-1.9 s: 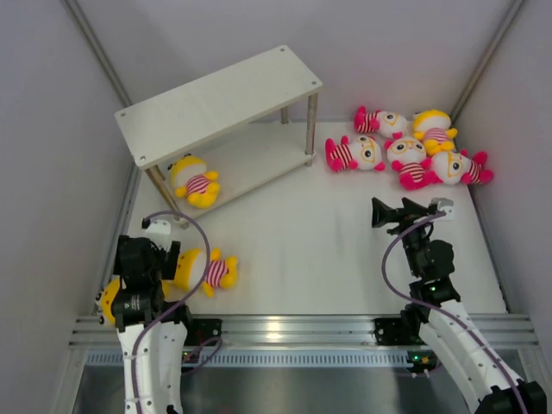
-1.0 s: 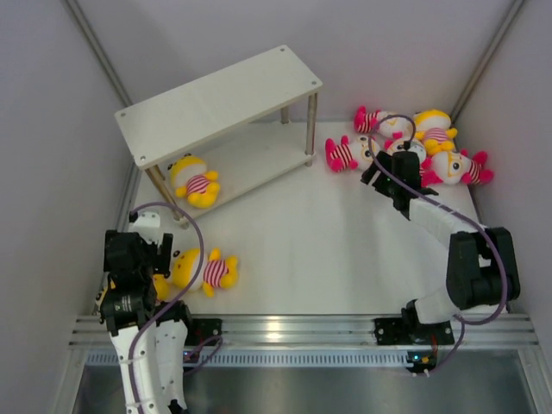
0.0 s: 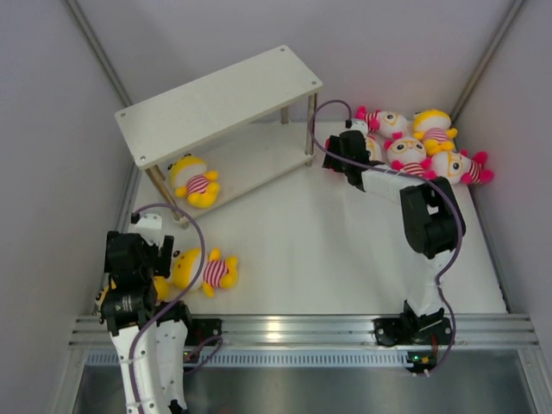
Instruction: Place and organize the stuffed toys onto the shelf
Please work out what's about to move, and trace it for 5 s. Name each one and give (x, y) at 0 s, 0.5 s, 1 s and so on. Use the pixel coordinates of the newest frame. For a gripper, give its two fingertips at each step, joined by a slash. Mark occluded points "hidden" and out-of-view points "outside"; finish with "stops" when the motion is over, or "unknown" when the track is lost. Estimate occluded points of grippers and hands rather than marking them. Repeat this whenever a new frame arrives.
pink and white plush panda: (355, 153) (365, 134) (367, 17) (221, 99) (189, 119) (189, 120) (179, 118) (161, 111) stops
robot's left gripper: (120, 254)/(156, 256) (118, 254)/(155, 256) (126, 238)/(164, 246) (138, 177)/(179, 199) (161, 122)/(188, 142) (184, 143)/(184, 143) (157, 131)/(157, 131) (148, 136)/(148, 136) (128, 133)/(154, 139) (101, 152)/(145, 158) (117, 186)/(156, 195)
robot's right gripper: (326, 159)/(343, 162) (356, 158)/(357, 158) (358, 20)/(359, 19) (212, 126)/(212, 125) (207, 137)/(207, 136) (210, 135)/(210, 133) (234, 140)/(241, 105) (260, 145)/(271, 107) (304, 131)/(325, 106) (412, 134)/(441, 144) (424, 164)/(445, 179)

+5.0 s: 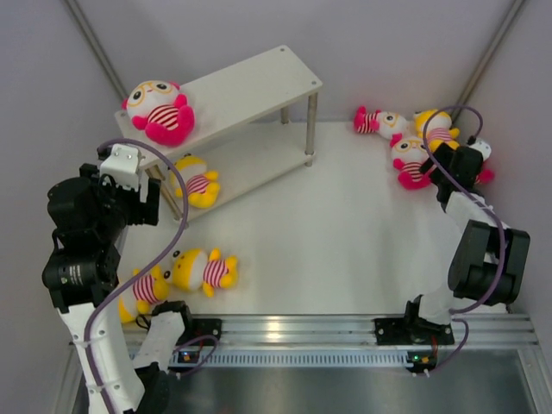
pink and white plush panda: (160, 111) (160, 111) (160, 111) (160, 111) (160, 111) (160, 111) (157, 112) (150, 116) (145, 120) stops
pink and white plush panda: (413, 160) (411, 156) (424, 127) (367, 31) (243, 63) (214, 76) (200, 81) (189, 85) (184, 89) stops
robot's left gripper: (117, 185)/(156, 193) (111, 208)/(149, 215) (90, 206)/(132, 211) (89, 212)/(133, 215) (82, 213)/(127, 215) (68, 209)/(115, 210) (62, 207)/(110, 207) (64, 207)/(111, 207) (65, 206)/(113, 207) (70, 209)/(116, 210) (85, 233)/(127, 234)
robot's right gripper: (425, 164)/(447, 179) (419, 168)/(425, 173) (429, 152)/(430, 153) (416, 37)/(418, 37) (252, 70)/(254, 70) (230, 86)/(231, 87) (220, 91)/(221, 91) (210, 96)/(211, 96) (201, 102)/(207, 103) (211, 90)/(246, 88) (440, 97)/(468, 115)

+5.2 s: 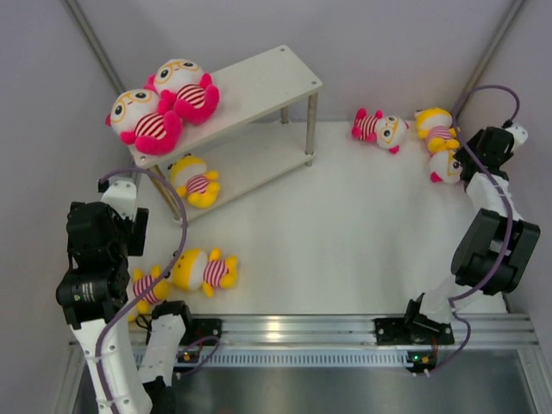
pink and white plush panda: (460, 168) (457, 168) (441, 175) (333, 153) (247, 170) (212, 172) (219, 172) (226, 178) (228, 180) (228, 183) (248, 131)
robot's left gripper: (86, 231)/(127, 233) (84, 222)/(126, 225) (134, 199)/(170, 217) (172, 181)/(198, 206) (185, 179)/(206, 205) (192, 186)/(195, 188) (196, 189)/(196, 189) (201, 196)/(201, 196) (201, 196)/(202, 196) (201, 196)/(201, 196) (155, 170)/(181, 184)
robot's right gripper: (463, 153)/(478, 164) (451, 158)/(468, 168) (441, 170)/(442, 170) (344, 141)/(345, 142) (239, 174)/(240, 174) (214, 176)/(215, 176) (254, 171)/(276, 145) (272, 165)/(277, 126) (262, 184)/(259, 148) (247, 175)/(247, 171) (269, 161)/(269, 159)

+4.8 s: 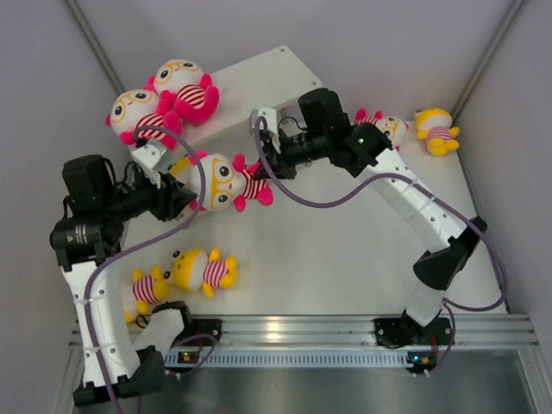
pink and white plush panda: (226, 182) (275, 68) (273, 55) (241, 64) (232, 69) stops
pink and white plush panda: (380, 130) (380, 130) (380, 130) (380, 130) (380, 130) (380, 130) (380, 130) (380, 130) (393, 130) (406, 131) (389, 83)
yellow plush frog: (436, 131) (436, 131) (436, 131) (436, 131) (436, 131) (436, 131) (436, 131) (436, 131) (441, 130) (447, 130) (447, 130)
robot's left gripper: (186, 186)/(196, 194) (122, 172)/(156, 182) (78, 197)/(116, 199) (76, 202)/(114, 204) (79, 202)/(117, 204) (84, 208)/(121, 212) (93, 209)/(129, 215) (95, 204)/(131, 209) (97, 200)/(135, 206) (98, 200)/(135, 206) (102, 200)/(139, 207)
robot's right gripper: (253, 175)/(253, 173) (303, 92)/(304, 91) (288, 72)/(290, 73) (250, 83)/(252, 84) (242, 79)/(257, 87) (380, 58)/(407, 68) (369, 122)/(388, 124) (342, 125)/(362, 119) (358, 141)/(376, 134) (383, 137)/(384, 136) (390, 85)/(391, 85)

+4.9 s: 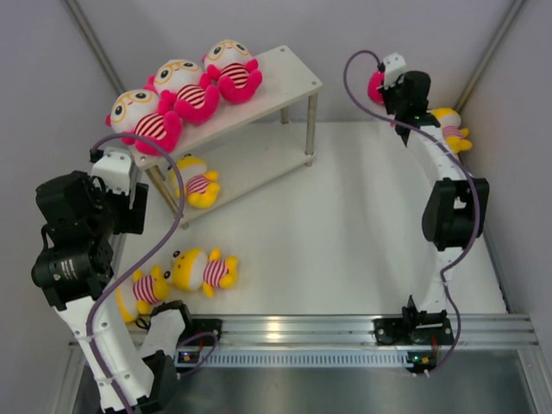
pink and white plush panda: (397, 89) (328, 37) (305, 58) (286, 68) (288, 67) (288, 67) (282, 57) (277, 53) stops
robot's left gripper: (101, 200)/(139, 206) (107, 210)/(144, 217) (110, 211)/(147, 218) (112, 211)/(149, 218) (114, 211)/(150, 219) (116, 212)/(152, 220) (118, 214)/(153, 223) (118, 214)/(154, 223) (118, 214)/(154, 224) (120, 223)/(154, 231) (107, 220)/(143, 228)
robot's right gripper: (389, 95)/(390, 94) (337, 54)/(338, 51) (309, 95)/(309, 92) (308, 97)/(317, 71) (307, 90)/(327, 77) (294, 77)/(311, 77) (294, 60)/(299, 59) (287, 61)/(295, 59) (339, 43)/(364, 41) (450, 103)/(469, 119) (447, 139)/(464, 154)

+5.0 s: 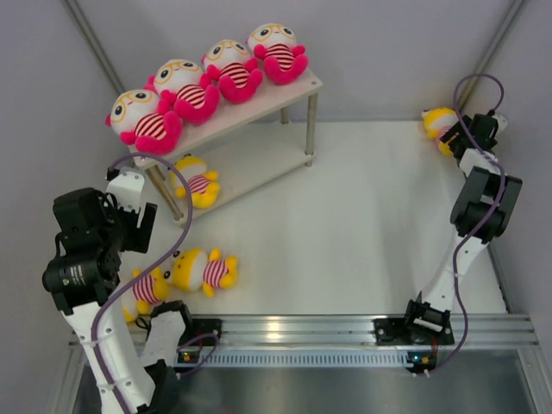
yellow plush frog: (446, 130) (436, 130) (387, 128) (324, 162) (261, 155) (238, 156) (221, 165) stops
robot's left gripper: (107, 220)/(143, 228) (105, 219)/(141, 227) (118, 227)/(152, 235) (124, 231)/(158, 239) (128, 232)/(162, 241) (131, 231)/(164, 241) (132, 235)/(165, 245) (129, 237)/(162, 246) (122, 270)/(154, 275) (128, 285)/(159, 288) (131, 283)/(161, 286)
robot's right gripper: (447, 139)/(464, 154) (448, 145)/(449, 146) (417, 144)/(417, 145) (332, 184)/(333, 184) (266, 174)/(267, 174) (249, 170)/(249, 170) (228, 176)/(236, 180) (227, 185)/(253, 182) (224, 260)/(235, 239) (226, 277)/(234, 260) (221, 270)/(222, 269)

